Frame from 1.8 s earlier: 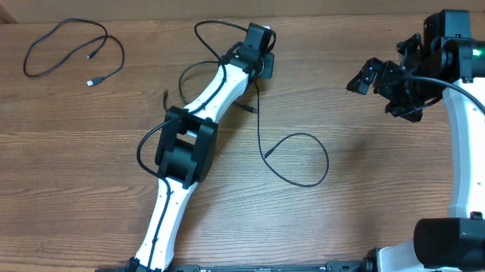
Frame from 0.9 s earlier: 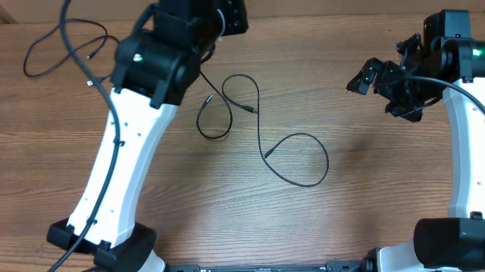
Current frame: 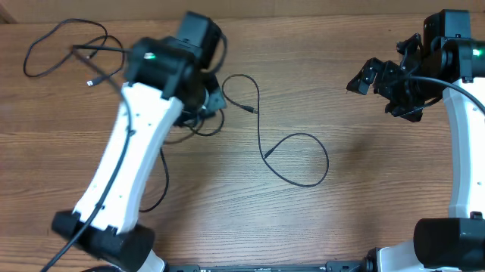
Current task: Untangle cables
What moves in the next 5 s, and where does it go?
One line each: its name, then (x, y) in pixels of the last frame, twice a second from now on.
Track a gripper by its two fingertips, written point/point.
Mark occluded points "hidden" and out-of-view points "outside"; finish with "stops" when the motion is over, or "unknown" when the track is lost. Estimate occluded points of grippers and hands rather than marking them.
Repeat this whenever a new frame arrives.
black cable with silver plugs: (173, 155) (193, 155) (194, 155) (188, 148) (186, 141) (193, 143) (197, 145) stops
robot's left gripper: (205, 116)/(207, 116) (228, 146)/(236, 144) (240, 141)/(277, 136) (220, 130)/(259, 128) (196, 118)/(235, 119) (193, 102)/(231, 104) (186, 113)/(222, 105) (216, 125)/(241, 105) (216, 130)/(235, 112) (225, 121)/(245, 105) (218, 125)/(238, 109)

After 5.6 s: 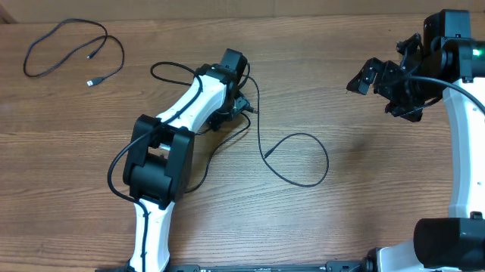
black cable with silver plugs: (197, 145) (194, 145) (182, 142) (175, 138) (179, 131) (181, 131) (182, 131) (182, 131) (182, 130) (182, 126) (185, 117)
robot's left gripper: (218, 124)/(237, 110) (213, 123)/(236, 112) (216, 122)/(223, 120) (212, 134)/(212, 134) (225, 86)/(225, 86) (215, 76)/(233, 74) (185, 98)/(220, 89) (189, 114)/(219, 102) (194, 111)/(217, 99) (208, 106)/(208, 106) (214, 81)/(214, 81)

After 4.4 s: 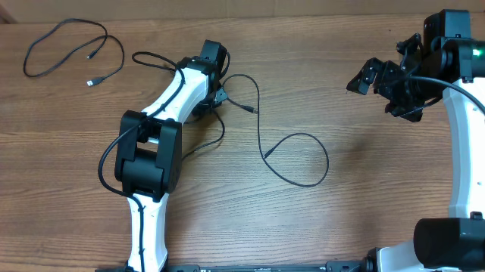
black cable with silver plugs: (182, 128) (183, 121) (193, 102) (207, 57) (188, 42) (146, 47) (105, 52) (95, 65) (98, 81) (109, 82) (121, 79)
robot's left gripper: (205, 107)/(208, 105) (212, 86)/(212, 86) (231, 44)/(231, 44) outside outside outside outside outside (49, 27)/(51, 23) (145, 43)/(146, 43) (187, 57)/(187, 57)

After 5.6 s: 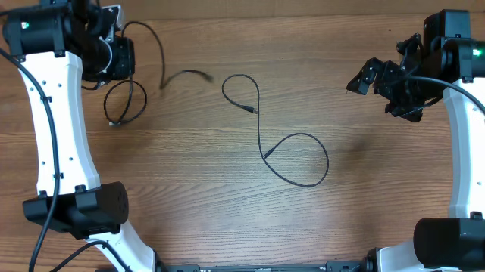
black cable with silver plugs: (136, 76) (107, 84) (77, 92) (47, 100) (46, 107) (45, 114) (44, 119) (44, 119) (45, 119) (49, 119) (50, 119)
robot's left gripper: (135, 71)/(135, 71) (102, 91)/(102, 91) (36, 100)/(37, 100) outside outside/(12, 102) (11, 113)/(36, 98) (56, 127)/(77, 109) (66, 116)/(83, 103) (81, 116)/(82, 115) (98, 104)/(98, 103) (92, 124)/(100, 107)

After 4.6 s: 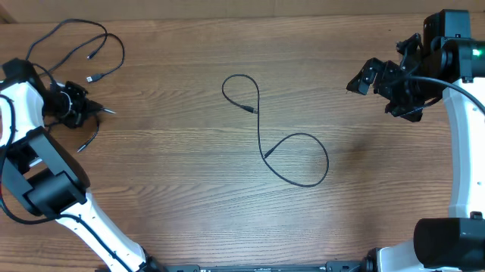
robot's left gripper: (103, 107)/(103, 106) (86, 125)/(94, 106) (28, 134)/(52, 106) outside/(7, 153) (6, 179)/(23, 150) (9, 179)/(21, 159) (16, 160)/(21, 150) (3, 163)/(19, 131) (45, 89)/(49, 58) (169, 102)/(199, 84) (217, 117)/(254, 119)

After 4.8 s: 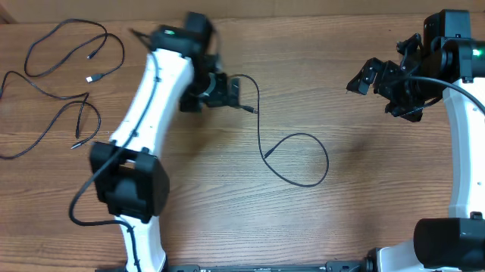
thin black cable: (276, 134) (276, 134) (276, 134) (276, 134) (276, 134) (276, 134) (276, 134) (275, 133) (271, 133) (259, 137) (220, 157)
robot's left gripper: (203, 111)/(239, 107) (231, 130)/(268, 135) (245, 137)/(282, 137) (240, 133)/(270, 130) (240, 133)/(265, 132) (240, 133)/(266, 133) (242, 133)/(263, 134) (249, 137)/(254, 137) (245, 138)/(246, 138) (244, 94)/(244, 94) (183, 74)/(183, 74)
robot's right gripper: (350, 89)/(385, 107) (349, 85)/(384, 104) (347, 81)/(381, 99) (352, 75)/(387, 93) stops

